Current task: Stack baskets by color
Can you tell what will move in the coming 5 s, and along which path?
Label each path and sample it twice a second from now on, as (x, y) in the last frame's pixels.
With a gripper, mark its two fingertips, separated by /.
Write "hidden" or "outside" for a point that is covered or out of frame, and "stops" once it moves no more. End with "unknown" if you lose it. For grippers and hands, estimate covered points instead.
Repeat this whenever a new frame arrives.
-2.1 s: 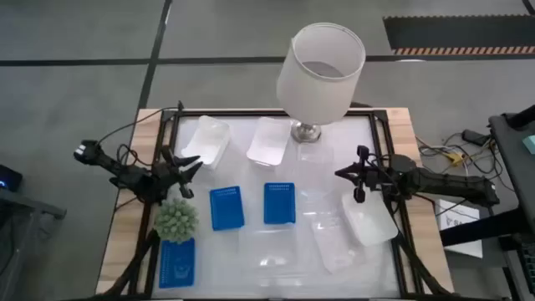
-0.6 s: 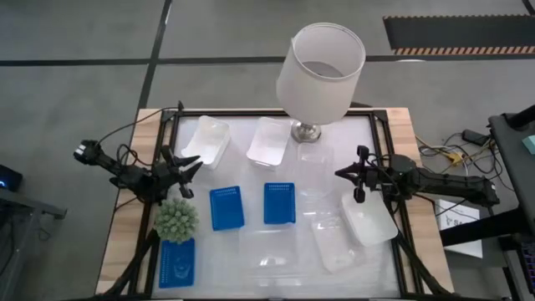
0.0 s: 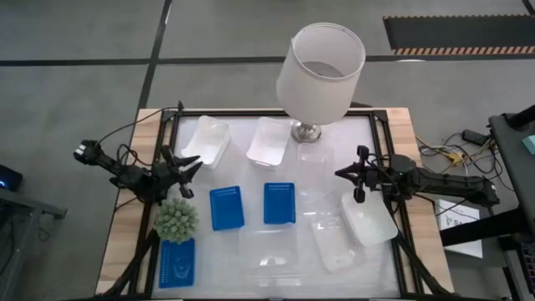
robot's left gripper: (200, 158)/(202, 162) (200, 158)/(202, 162) (200, 158)/(202, 162) (200, 158)/(201, 161) (195, 153)/(196, 157) (188, 148)/(190, 151) (186, 145)/(187, 149) (187, 147)/(189, 150) stops
robot's right gripper: (332, 175)/(332, 175) (332, 175)/(332, 175) (332, 171)/(332, 171) (332, 171)/(332, 171) (336, 158)/(336, 158) (341, 164)/(341, 164) (313, 176)/(313, 176) (308, 219)/(308, 219) (334, 257)/(334, 256) (346, 275)/(344, 269) (347, 280)/(345, 269)

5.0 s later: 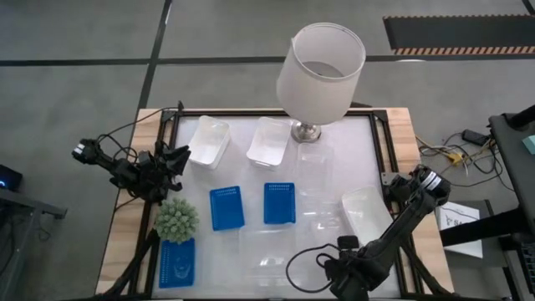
clear plastic container: (336, 243) (336, 242) (337, 240) (336, 235) (335, 227) (320, 207) (309, 180) (307, 155) (312, 158) (318, 162) (318, 162)
robot's right gripper: (347, 280)/(345, 269) (347, 275)/(346, 272) (346, 274)/(346, 274) (344, 270)/(344, 270) (340, 260)/(340, 260) (323, 239)/(323, 239) (303, 192)/(303, 192) (301, 176)/(301, 176) (308, 181)/(308, 181) (314, 184)/(314, 184) (314, 183)/(314, 183)

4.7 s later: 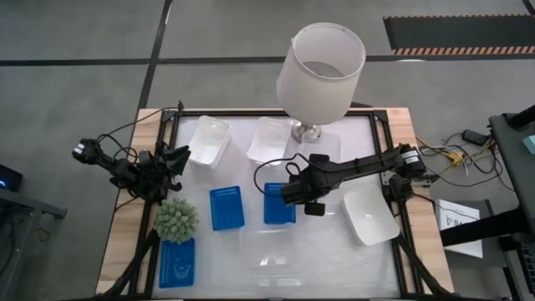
robot's left gripper: (190, 148)/(191, 152) (190, 148)/(191, 152) (190, 148)/(191, 152) (190, 148)/(191, 152) (190, 148)/(191, 152) (190, 148)/(191, 152) (190, 148)/(191, 152) (190, 148)/(191, 152) (190, 149)/(191, 152) (198, 165)/(197, 169) (215, 173)/(214, 177)
robot's right gripper: (315, 183)/(315, 183) (312, 184)/(312, 184) (311, 184)/(311, 184) (310, 182)/(310, 182) (310, 185)/(311, 182) (309, 187)/(310, 182) (308, 184)/(308, 184) (307, 186)/(307, 186) (307, 192)/(307, 192) (301, 205)/(301, 205) (311, 201)/(311, 201)

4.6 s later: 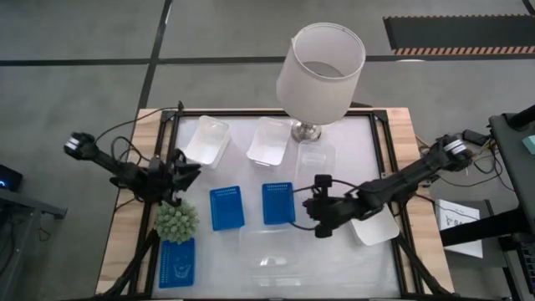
robot's left gripper: (202, 168)/(202, 173) (220, 176)/(220, 180) (246, 191)/(246, 196) (263, 199)/(264, 204) (270, 210)/(271, 215) (260, 206)/(258, 212) (266, 205)/(260, 211) (269, 207)/(263, 212) stops
robot's right gripper: (302, 204)/(302, 204) (311, 200)/(311, 200) (317, 192)/(317, 192) (327, 182)/(327, 182) stops

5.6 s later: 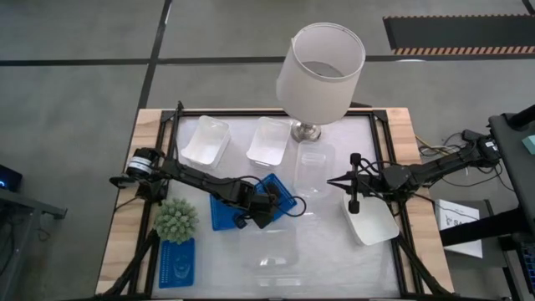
blue perforated basket: (273, 197) (273, 193) (245, 196) (231, 195) (221, 194) stops
robot's left gripper: (268, 210)/(268, 210) (267, 207)/(267, 207) (238, 213)/(238, 213) (221, 213)/(221, 214) (215, 210)/(215, 210) (217, 207)/(215, 210) (219, 208)/(216, 212) (232, 211)/(231, 217) (240, 208)/(243, 212) (238, 207)/(241, 211) (236, 202)/(239, 206)

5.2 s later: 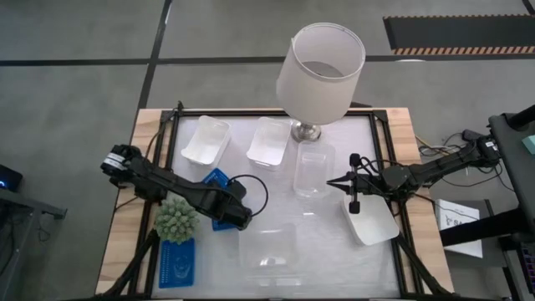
blue perforated basket: (221, 193) (221, 192) (224, 197) (228, 208) stops
robot's left gripper: (235, 203)/(238, 206) (237, 205)/(237, 205) (229, 221)/(229, 221) (232, 229)/(232, 229) (233, 222)/(233, 231) (232, 219)/(233, 228) (230, 215)/(231, 223) (230, 220)/(231, 226) (230, 217)/(231, 229) (231, 207)/(234, 219) (230, 211)/(232, 223)

